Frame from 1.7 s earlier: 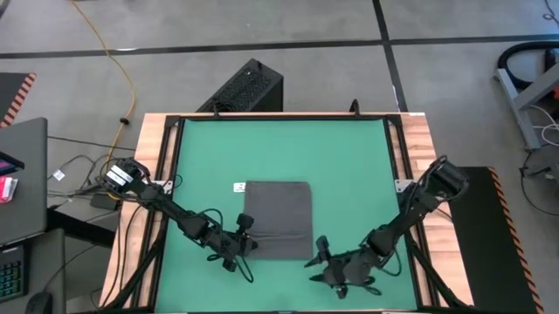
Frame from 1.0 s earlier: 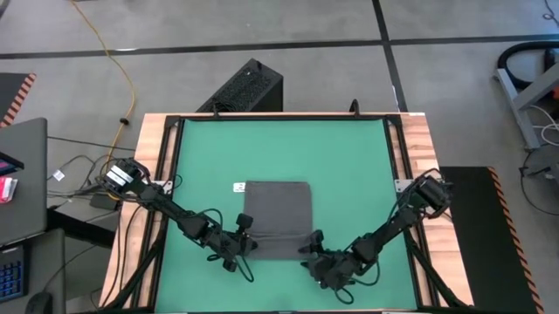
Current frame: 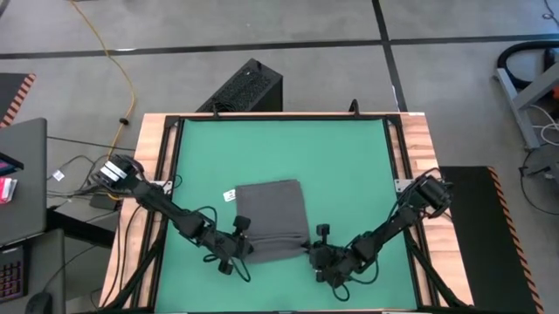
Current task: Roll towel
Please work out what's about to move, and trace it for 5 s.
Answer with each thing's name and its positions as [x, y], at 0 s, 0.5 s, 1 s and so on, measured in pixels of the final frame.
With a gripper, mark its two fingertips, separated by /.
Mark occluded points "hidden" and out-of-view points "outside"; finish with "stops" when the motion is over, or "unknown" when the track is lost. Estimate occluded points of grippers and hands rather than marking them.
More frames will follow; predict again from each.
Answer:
gray towel: [272, 221] [272, 221] [272, 221] [272, 221] [272, 221] [272, 220] [275, 220] [276, 227] [278, 230] [286, 229] [289, 223]
robot's left gripper: [254, 251]/[254, 251] [248, 257]/[248, 257] [240, 270]/[237, 276] [241, 260]/[237, 268] [250, 257]/[247, 264] [251, 253]/[247, 261] [250, 249]/[250, 251] [250, 261]/[250, 261] [251, 263]/[251, 264] [255, 257]/[255, 257] [261, 249]/[261, 249]
robot's right gripper: [304, 248]/[305, 247] [303, 251]/[303, 250] [302, 251]/[302, 250] [302, 252]/[302, 251] [303, 252]/[303, 252] [303, 253]/[303, 252] [302, 255]/[302, 254] [299, 264]/[299, 263] [304, 269]/[304, 268] [310, 263]/[310, 262] [314, 257]/[314, 256]

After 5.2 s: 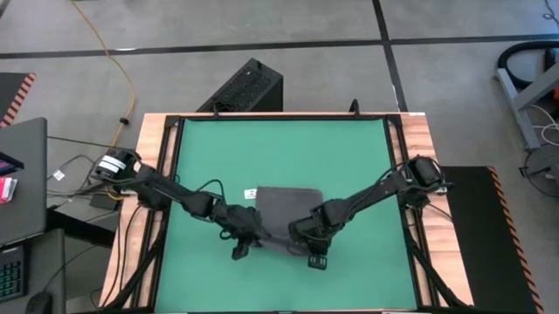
gray towel: [289, 220] [287, 210] [287, 202] [286, 196] [282, 197] [281, 198] [281, 198] [284, 200] [285, 206] [282, 209] [280, 211]
robot's left gripper: [262, 246]/[262, 246] [258, 232]/[258, 232] [260, 226]/[260, 226] [255, 218]/[255, 218] [253, 221]/[252, 224] [252, 219]/[251, 223] [261, 216]/[261, 216] [267, 212]/[267, 212] [265, 225]/[265, 225] [263, 233]/[263, 233] [258, 243]/[258, 243]
robot's right gripper: [315, 258]/[315, 257] [312, 245]/[312, 244] [314, 235]/[314, 234] [313, 227]/[313, 226] [311, 224]/[312, 223] [310, 223]/[310, 223] [309, 223]/[309, 223] [308, 225]/[308, 225] [311, 232]/[311, 232] [308, 218]/[308, 217] [309, 219]/[310, 219]

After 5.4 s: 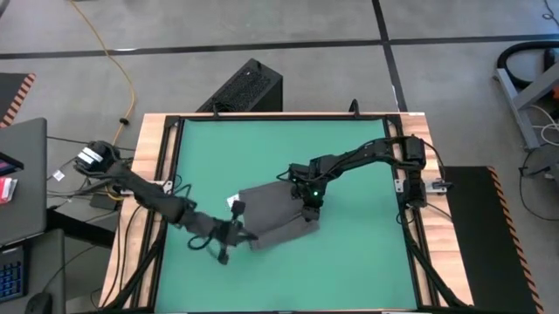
robot's left gripper: [259, 235]/[259, 235] [274, 250]/[274, 250] [267, 235]/[267, 235] [257, 233]/[257, 233] [256, 234]/[256, 234] [255, 236]/[255, 236] [255, 238]/[255, 238] stops
robot's right gripper: [307, 219]/[307, 218] [306, 219]/[306, 218] [305, 219]/[305, 218] [305, 218]/[305, 217] [306, 216]/[307, 213] [325, 214]/[325, 209] [318, 195]/[315, 188] [318, 237]/[310, 226] [311, 231]/[304, 219] [317, 226]/[312, 213] [317, 244]/[309, 234]

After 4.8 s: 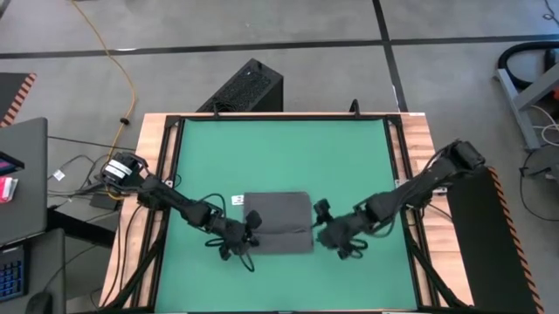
robot's left gripper: [251, 242]/[251, 242] [252, 241]/[252, 241] [253, 240]/[253, 240] [253, 240]/[253, 240] [253, 240]/[253, 240] [253, 240]/[253, 240] [253, 242]/[253, 242] [254, 256]/[254, 256] [254, 259]/[254, 259] [264, 254]/[264, 254] [270, 240]/[270, 240]
robot's right gripper: [315, 240]/[309, 228] [314, 243]/[306, 234] [315, 244]/[307, 234] [313, 256]/[303, 250] [310, 243]/[301, 234] [308, 239]/[301, 230] [307, 239]/[306, 239] [311, 247]/[311, 246] [309, 240]/[309, 240] [313, 234]/[313, 234] [315, 235]/[315, 234]

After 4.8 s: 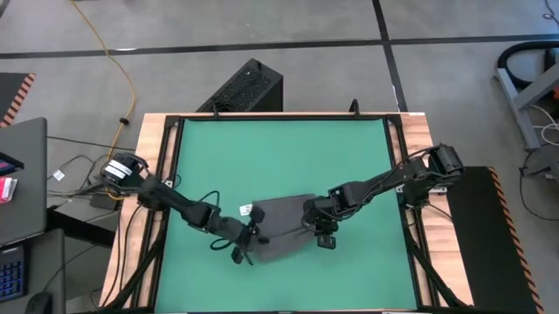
robot's left gripper: [270, 240]/[270, 240] [274, 236]/[274, 236] [271, 248]/[271, 248] [271, 248]/[271, 248] [269, 249]/[269, 249] [261, 235]/[261, 235] [278, 250]/[278, 250] [279, 237]/[279, 237] [271, 234]/[271, 234] [265, 235]/[265, 235] [263, 236]/[263, 236]
robot's right gripper: [314, 234]/[314, 234] [316, 236]/[316, 236] [315, 228]/[315, 228] [313, 221]/[313, 220] [310, 216]/[310, 215] [309, 215]/[309, 214] [309, 215]/[309, 214] [309, 215]/[309, 215] [310, 216]/[310, 215] [308, 213]/[308, 212] [316, 212]/[316, 209]

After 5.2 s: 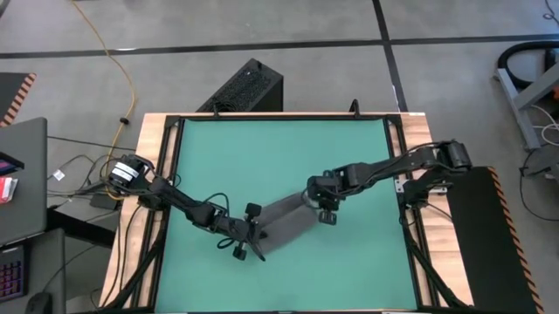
robot's left gripper: [263, 237]/[263, 237] [262, 237]/[262, 237] [257, 239]/[257, 239] [255, 227]/[255, 227] [254, 220]/[254, 220] stops
robot's right gripper: [318, 207]/[318, 204] [300, 201]/[300, 200] [301, 207]/[301, 207] [315, 203]/[315, 203] [302, 215]/[301, 214] [300, 209]/[300, 209] [308, 208]/[308, 207] [310, 237]/[305, 228] [308, 230]/[299, 219] [308, 223]/[300, 211] [310, 221]/[301, 211]

